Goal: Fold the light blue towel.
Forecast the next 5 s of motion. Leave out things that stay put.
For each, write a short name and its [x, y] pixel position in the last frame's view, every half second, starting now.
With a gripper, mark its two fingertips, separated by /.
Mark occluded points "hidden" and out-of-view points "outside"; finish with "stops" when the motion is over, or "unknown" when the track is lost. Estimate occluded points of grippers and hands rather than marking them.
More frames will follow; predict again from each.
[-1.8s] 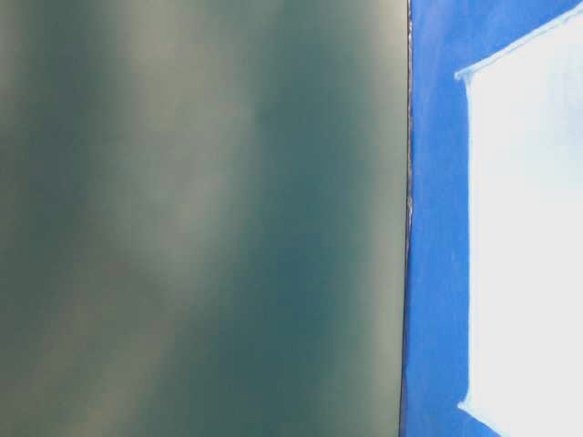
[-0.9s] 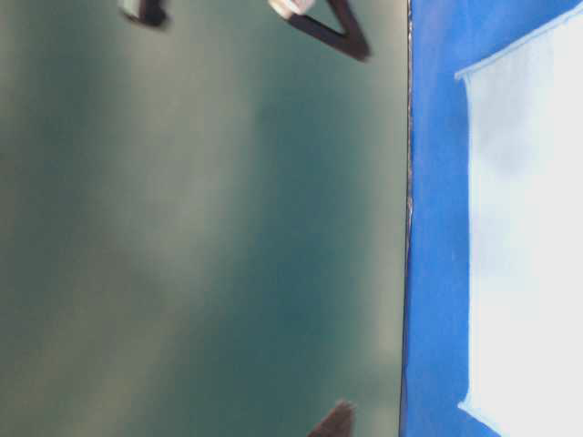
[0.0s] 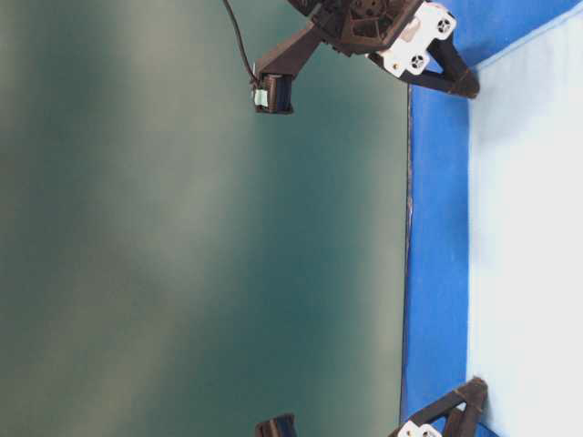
light blue towel: [530, 233] [528, 233] [508, 237] [534, 229] [555, 223] [564, 221] [565, 220] [565, 220] [566, 220] [566, 220] [549, 219]
left gripper: [486, 386]/[477, 379] [480, 389]/[474, 383] [436, 396]/[430, 390] [503, 428]/[496, 423] outside outside outside [524, 435]/[499, 435] outside outside outside
right gripper: [478, 90]/[474, 96] [476, 88]/[472, 94] [433, 87]/[428, 94] [470, 63]/[465, 70] [559, 13]/[550, 16] outside [581, 20]/[576, 24] [536, 45]/[507, 55] [567, 46]/[555, 56] [571, 48]/[565, 57] [527, 45]/[521, 53]

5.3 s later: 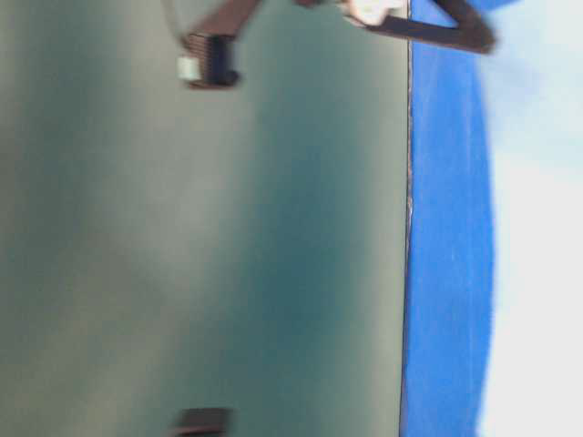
light blue towel: [536, 218] [424, 218] [412, 219] [423, 209] [432, 116] [453, 37] [500, 23] [516, 101] [521, 122] [523, 138] [523, 138]
left gripper: outside [305, 434]/[300, 430] [298, 428]/[291, 422] [316, 270]/[305, 261] [312, 82]/[301, 76] [330, 0]/[319, 0] outside [581, 103]/[577, 97] [581, 155]/[581, 146] [581, 187]/[578, 174] [459, 265]/[452, 254]
right gripper: [495, 42]/[488, 50] [322, 18]/[315, 26] [300, 18]/[293, 27] [280, 114]/[274, 121] [269, 147]/[263, 151] [287, 111]/[281, 116] outside [391, 165]/[385, 171] [401, 184]/[395, 190] [413, 184]/[406, 190] outside

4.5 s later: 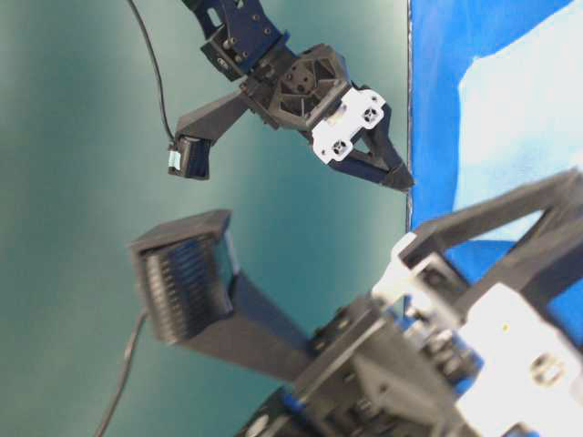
light blue towel: [523, 138] [523, 138] [523, 138] [523, 138] [523, 138] [523, 139] [523, 140] [518, 143] [509, 149] [523, 142] [538, 136]
left gripper: [581, 187]/[579, 173] [460, 264]/[454, 253] [337, 342]/[328, 332] [276, 366]/[266, 356] [383, 280]/[372, 274] [450, 240]/[442, 234] [476, 225]/[470, 220] [463, 229]/[457, 224] [445, 233]/[439, 226] [495, 240]/[487, 232] [544, 247]/[535, 238]
right gripper: [413, 184]/[406, 190] outside outside outside [395, 47]/[388, 54] [457, 83]/[451, 91] [473, 94]/[468, 101] [463, 89]/[457, 96] [437, 83]/[431, 90] [472, 55]/[466, 62] [508, 26]/[501, 34]

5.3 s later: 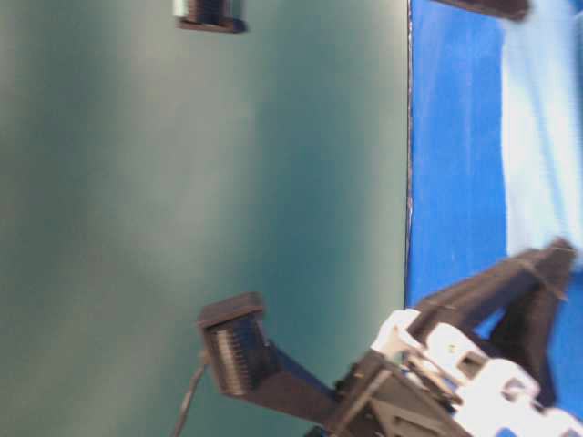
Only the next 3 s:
left gripper: [573, 251]/[562, 241] [558, 268]/[531, 254] [544, 284]/[500, 267] outside outside outside outside
right gripper: [528, 10]/[521, 18] [536, 6]/[520, 13] [543, 2]/[518, 7] outside outside outside outside

